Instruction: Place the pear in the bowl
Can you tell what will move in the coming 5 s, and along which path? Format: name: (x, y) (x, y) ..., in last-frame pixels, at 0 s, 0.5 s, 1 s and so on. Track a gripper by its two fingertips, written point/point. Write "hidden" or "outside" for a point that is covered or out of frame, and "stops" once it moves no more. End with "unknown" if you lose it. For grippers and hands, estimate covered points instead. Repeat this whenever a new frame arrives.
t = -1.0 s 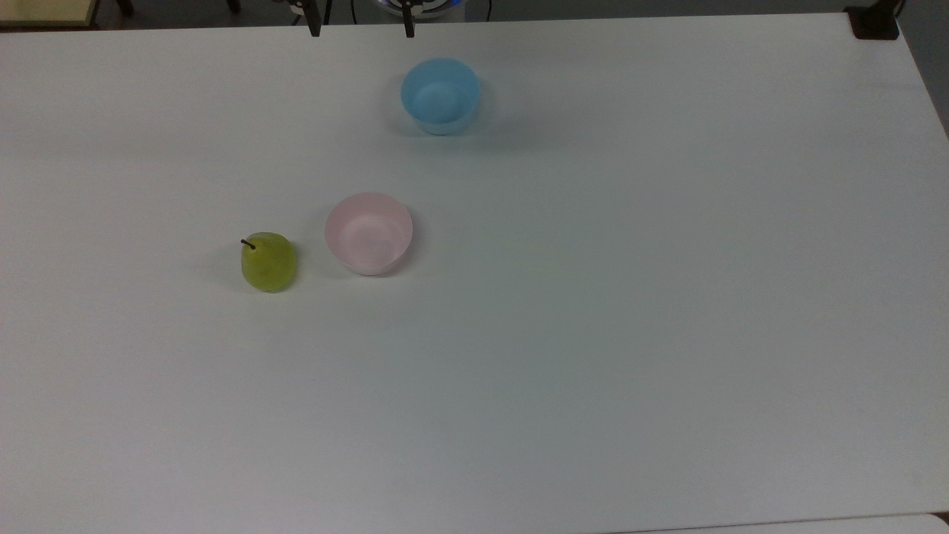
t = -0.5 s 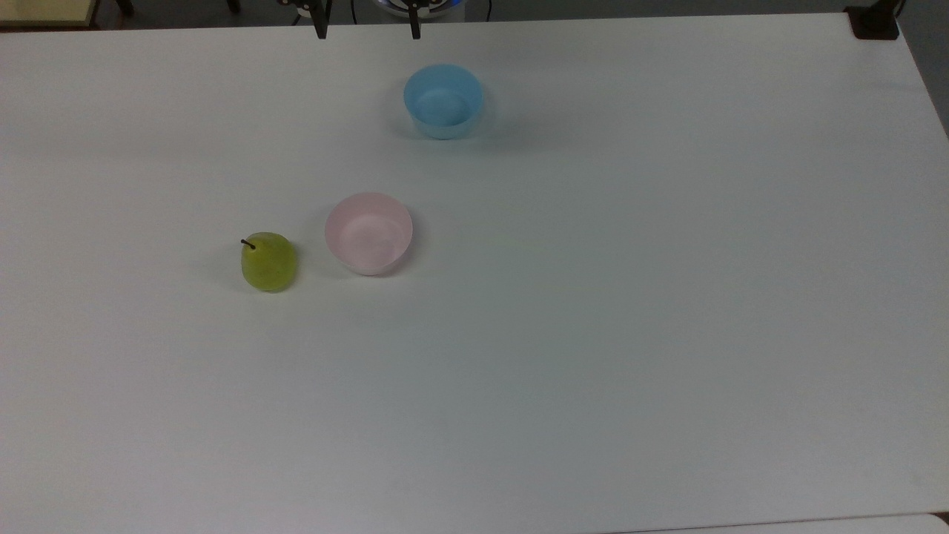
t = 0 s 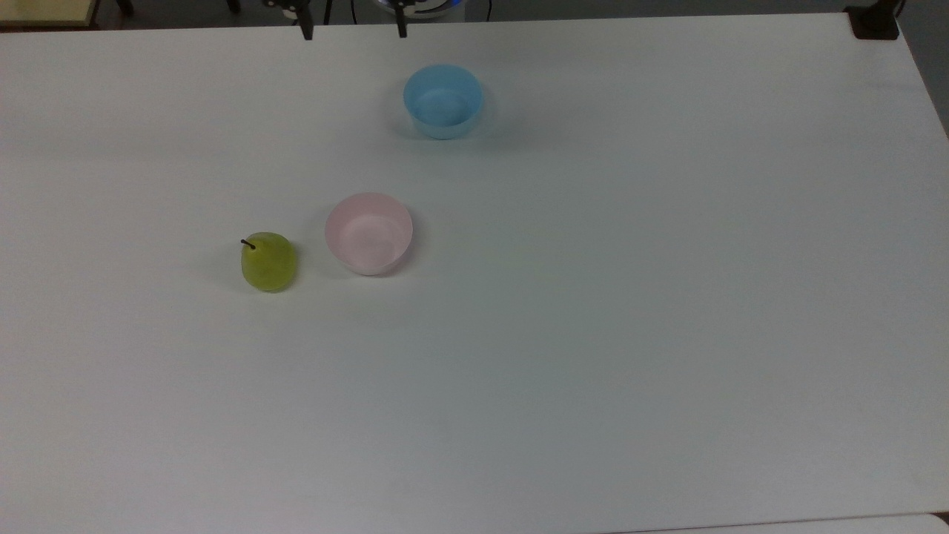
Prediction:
green pear: (268, 261) (268, 261) (268, 261) (268, 261) (263, 264) (258, 263) (259, 197) (319, 169) (362, 188) (373, 214) (377, 231)
gripper: (313, 33)/(398, 31) (230, 79)/(312, 63) (208, 190)/(283, 179) (215, 247)/(285, 237) (234, 260)/(279, 253) (233, 257)/(275, 252) (222, 190)/(271, 185) (288, 160)/(338, 156) (336, 180)/(383, 175) (349, 208)/(391, 203) (353, 225)/(394, 220)

